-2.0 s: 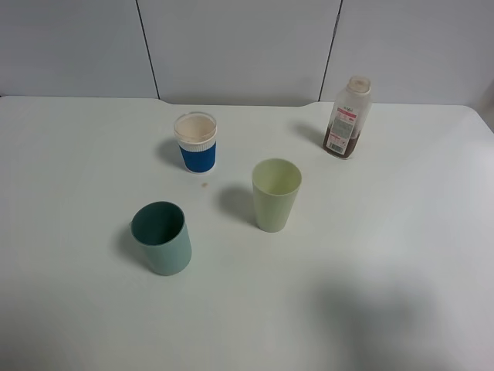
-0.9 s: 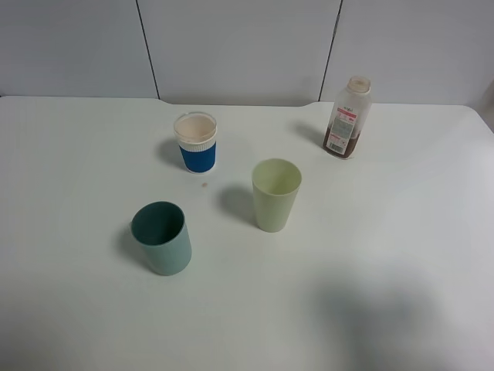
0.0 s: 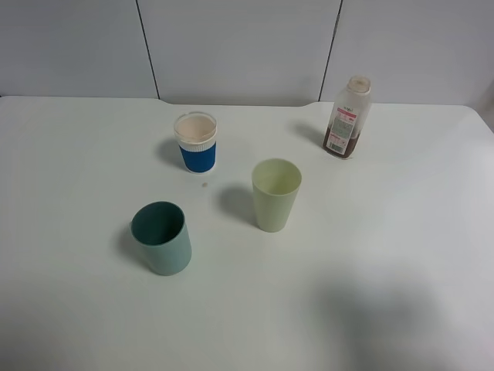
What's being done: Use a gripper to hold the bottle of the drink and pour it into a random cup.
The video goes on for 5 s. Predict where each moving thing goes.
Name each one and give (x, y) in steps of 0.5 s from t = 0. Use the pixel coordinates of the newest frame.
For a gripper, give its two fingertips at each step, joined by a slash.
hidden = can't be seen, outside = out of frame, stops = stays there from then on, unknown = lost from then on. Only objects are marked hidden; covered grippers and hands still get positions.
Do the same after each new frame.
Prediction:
black robot gripper: outside outside outside outside outside outside (457, 132)/(477, 104) (447, 131)/(469, 106) (432, 129)/(454, 110) (403, 134)/(429, 117) (371, 144)/(398, 127)

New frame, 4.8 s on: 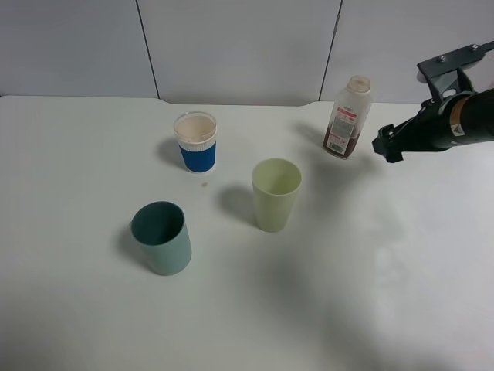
clear drink bottle with pink label: (347, 119) (347, 119) (347, 119) (347, 119) (347, 119) (347, 119) (347, 119) (347, 119) (347, 119) (348, 113) (349, 86)
black robot gripper: (374, 144)/(401, 126) (367, 145)/(394, 128) (360, 147)/(387, 131) (356, 148)/(384, 131) (354, 149)/(384, 127) (345, 142)/(375, 121) (334, 139)/(364, 116) (332, 136)/(357, 115) (334, 132)/(355, 116) (335, 126)/(355, 112) (333, 101)/(354, 88)

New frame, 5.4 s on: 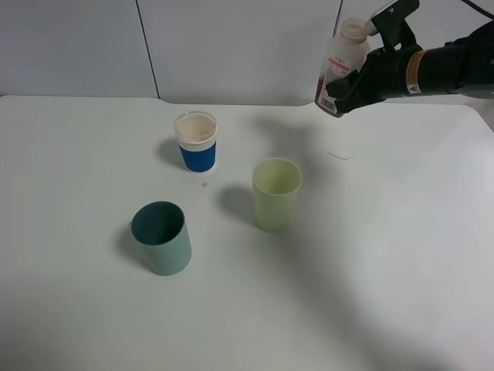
clear drink bottle with pink label: (342, 70) (321, 75) (302, 87) (289, 97) (286, 100) (284, 102) (285, 102) (286, 105) (284, 110) (285, 103) (286, 101)
black robot gripper: (326, 87)/(347, 73) (309, 95)/(331, 78) (295, 107)/(314, 87) (286, 117)/(304, 93) (282, 120)/(300, 95) (281, 121)/(298, 96) (283, 121)/(296, 94) (288, 121)/(292, 91) (292, 123)/(289, 92) (296, 114)/(288, 84) (299, 109)/(286, 80)

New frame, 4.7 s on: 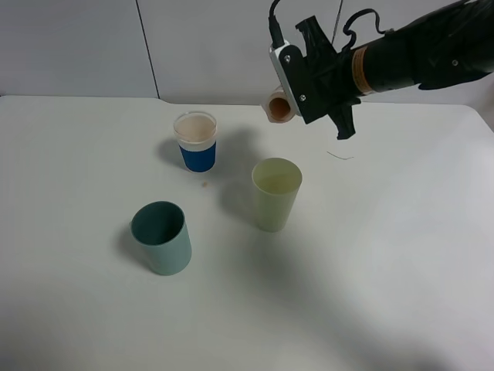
black robot gripper: (298, 111)/(288, 80) (299, 108)/(285, 79) (300, 106)/(283, 78) (300, 103)/(281, 77) (301, 101)/(280, 76) (301, 99)/(279, 75) (301, 99)/(279, 75) (302, 98)/(279, 75) (302, 97)/(277, 75) (300, 96)/(273, 76) (300, 96)/(272, 77)

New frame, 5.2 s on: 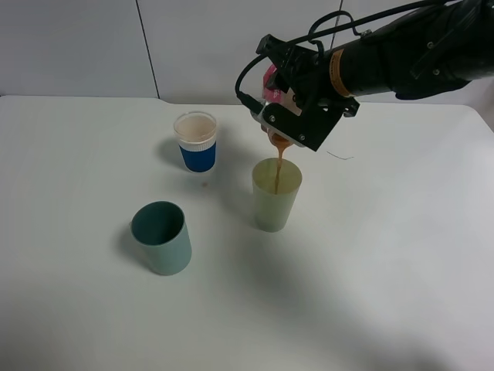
clear drink bottle with pink label: (282, 103) (282, 103) (282, 103) (281, 103) (280, 101) (279, 98) (278, 97) (275, 97) stops
black robot gripper: (300, 96)/(272, 77) (300, 96)/(272, 77) (300, 96)/(272, 77) (300, 94)/(267, 80) (299, 91)/(265, 78) (298, 87)/(263, 77) (297, 86)/(261, 78) (295, 84)/(258, 79) (294, 84)/(256, 80) stops

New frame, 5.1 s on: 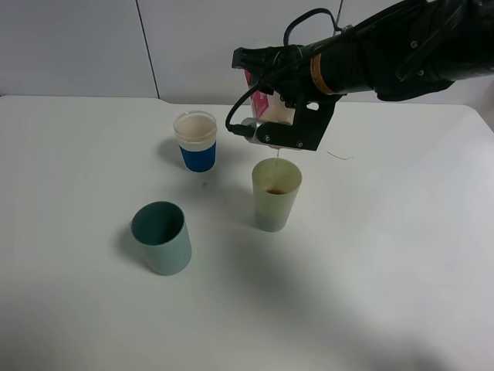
clear drink bottle with pink label: (272, 99) (271, 100) (264, 101) (261, 99) (254, 94) (261, 72) (293, 67) (324, 66) (348, 80) (364, 92) (374, 96)
black robot gripper: (292, 86)/(254, 82) (290, 85)/(252, 86) (284, 94)/(252, 78) (280, 96)/(254, 74) (270, 102)/(258, 71) (265, 93)/(276, 61) (284, 88)/(306, 65) (304, 84)/(331, 68) (329, 96)/(353, 82) (343, 107)/(368, 93) (354, 111)/(378, 97)

